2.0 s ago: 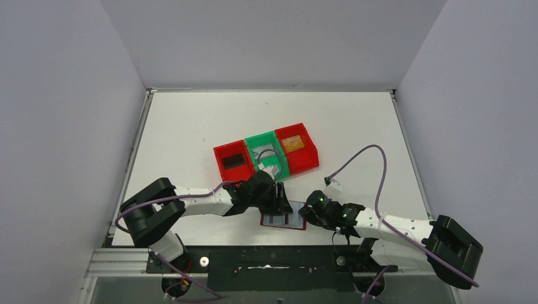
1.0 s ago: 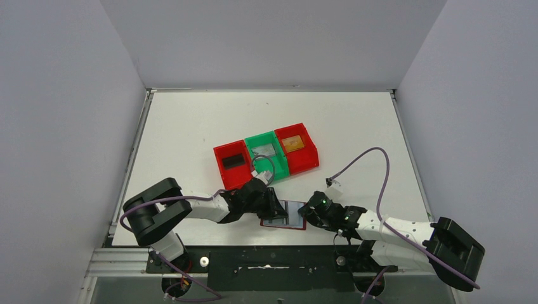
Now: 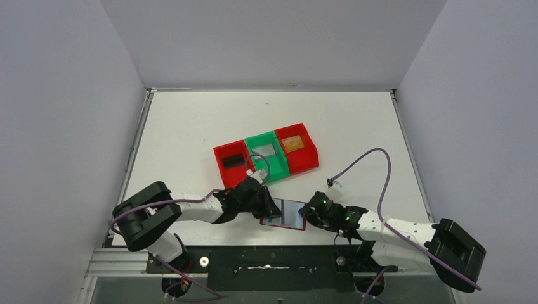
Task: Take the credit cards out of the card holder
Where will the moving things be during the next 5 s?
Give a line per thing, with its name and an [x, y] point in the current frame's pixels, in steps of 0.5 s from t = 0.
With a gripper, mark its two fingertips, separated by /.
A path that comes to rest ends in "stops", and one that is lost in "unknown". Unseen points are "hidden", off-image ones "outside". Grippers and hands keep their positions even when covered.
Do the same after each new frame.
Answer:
grey card with black stripe: [286, 212] [286, 212] [286, 212] [282, 211] [281, 210] [277, 206] [269, 198] [257, 190] stops
left gripper: [282, 212]/[279, 214] [282, 212]/[279, 214] [282, 212]/[279, 214] [279, 210]/[276, 213] [279, 210]/[276, 212] [275, 207]/[272, 210] [267, 200]/[265, 202] [257, 193]/[254, 196] stops
right gripper: [299, 211]/[302, 216] [293, 209]/[297, 215] [293, 212]/[296, 217] [292, 212]/[296, 218] [292, 212]/[295, 218] [290, 210]/[294, 216] [285, 203]/[291, 211] [281, 200]/[290, 210] [283, 210]/[288, 215] [283, 208]/[288, 213] [281, 204]/[288, 211]

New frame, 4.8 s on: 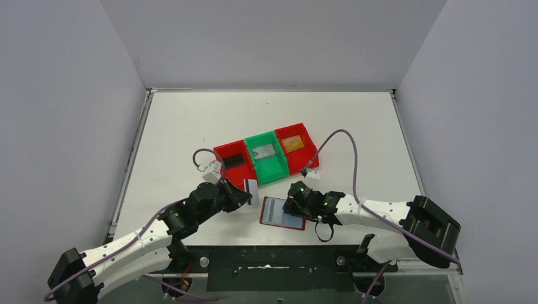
grey card with black stripe: [251, 192] [257, 192] [263, 191] [266, 191] [268, 191] [268, 191] [273, 189] [281, 185] [284, 174] hidden hidden
left gripper: [251, 195]/[249, 197] [257, 195]/[254, 197] [262, 195]/[260, 197] [264, 194]/[262, 197] [265, 195]/[264, 197] [267, 195]/[264, 198] [264, 193]/[255, 200] [230, 165]/[238, 185] [187, 148]/[205, 172] [182, 150]/[201, 173] [182, 151]/[201, 175]
right gripper: [283, 207]/[288, 212] [278, 199]/[288, 209] [273, 191]/[288, 205] [270, 191]/[283, 202] [270, 191]/[278, 197] [272, 190]/[275, 194] [277, 188]/[279, 191] [284, 184]/[287, 187] [284, 174]/[287, 177] [274, 167]/[276, 171] [267, 162]/[268, 166]

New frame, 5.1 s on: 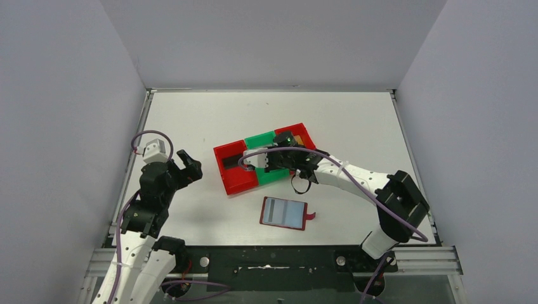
right gripper: [266, 161]/[267, 165] [261, 155]/[263, 159] [260, 154]/[261, 158] [260, 154]/[262, 158] [260, 152]/[262, 159] [259, 150]/[264, 159] [257, 144]/[268, 155] [285, 139]/[285, 160] [292, 161]/[283, 186] [268, 191]/[269, 209] [260, 202]/[266, 216]

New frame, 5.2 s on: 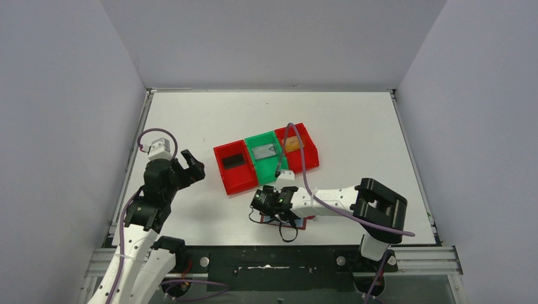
left gripper: [185, 151]/[204, 176] [186, 151]/[204, 176] [189, 151]/[207, 176] [208, 161]/[231, 180] [242, 178]/[261, 202] [248, 180]/[268, 204] [246, 186]/[265, 209] [244, 191]/[263, 214] [246, 193]/[266, 216] [249, 191]/[268, 214] [255, 190]/[273, 213]
right gripper: [263, 202]/[268, 216] [263, 204]/[268, 216] [267, 203]/[267, 215] [269, 201]/[266, 212] [269, 200]/[265, 210] [270, 199]/[266, 209] [268, 201]/[266, 209] [267, 201]/[265, 208] [266, 202]/[265, 207] [267, 200]/[269, 206] [273, 195]/[283, 204]

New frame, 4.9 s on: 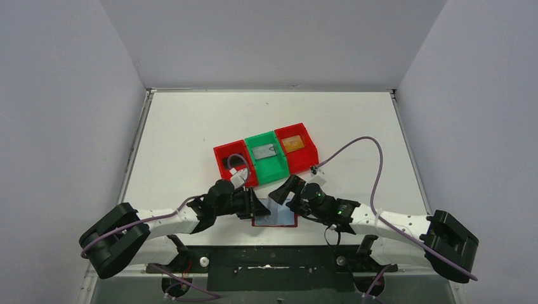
left gripper: [253, 191]/[271, 213] [264, 189]/[281, 213] [254, 186]/[273, 208] [243, 182]/[263, 203] [252, 184]/[269, 207] [260, 186]/[275, 210] [265, 188]/[279, 212] [264, 195]/[277, 215] [265, 200]/[275, 216] [269, 205]/[275, 216] [272, 211]/[274, 216]
right gripper: [270, 195]/[281, 203] [286, 197]/[294, 207] [290, 198]/[297, 209] [283, 201]/[288, 209] [285, 206]/[290, 213] stops

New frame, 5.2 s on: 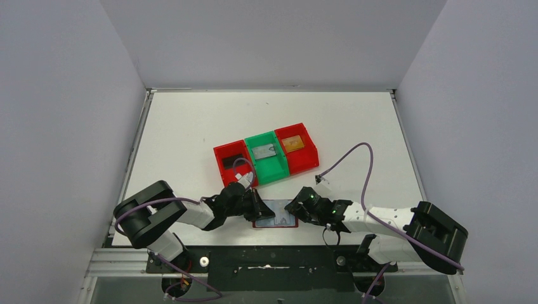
silver patterned card: [282, 213] [279, 215] [278, 215] [278, 215] [278, 215] [276, 215] [272, 215] [264, 209] [255, 202] stops
left gripper: [273, 212]/[274, 217] [272, 215]/[271, 218] [272, 215]/[270, 218] [271, 213]/[271, 218] [271, 211]/[273, 218] [274, 214]/[272, 217] [271, 213]/[269, 217] [263, 208]/[261, 211] [255, 203]/[253, 206] stops
right gripper: [285, 207]/[288, 212] [286, 208]/[290, 213] [284, 208]/[288, 213] [281, 209]/[285, 214] [280, 209]/[284, 214] [280, 208]/[284, 213] [282, 209]/[286, 214] [273, 207]/[277, 212] [265, 205]/[269, 210] [267, 206]/[271, 212] [272, 208]/[277, 214]

